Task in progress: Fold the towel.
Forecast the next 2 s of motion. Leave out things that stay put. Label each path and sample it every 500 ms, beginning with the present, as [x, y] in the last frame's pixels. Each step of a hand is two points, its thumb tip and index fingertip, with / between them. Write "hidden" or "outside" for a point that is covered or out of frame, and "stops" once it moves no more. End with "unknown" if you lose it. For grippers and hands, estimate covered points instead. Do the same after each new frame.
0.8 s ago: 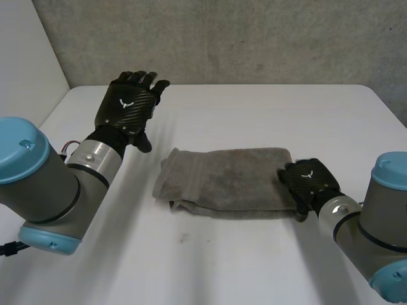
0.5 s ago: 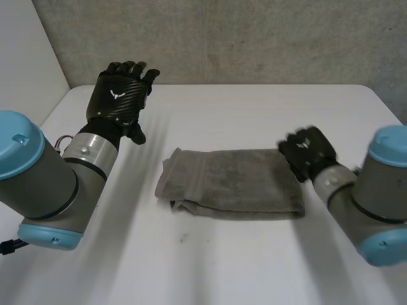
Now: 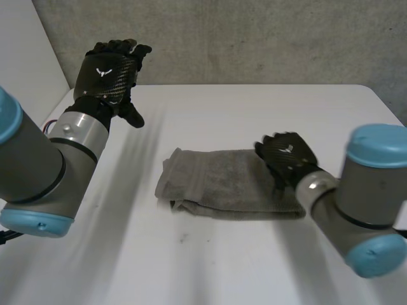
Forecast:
gray terry towel: [230, 183] [233, 180] [223, 182] [212, 184] [206, 185]
left black robot hand: [140, 125]/[150, 50] [129, 119]/[125, 51] [145, 144]/[147, 80] [161, 169]/[169, 109] [171, 184]/[182, 126]
right black robot hand: [276, 196]/[256, 146] [298, 187]/[281, 157] [278, 189]/[261, 151] [257, 191]/[241, 145] [245, 192]/[229, 141]

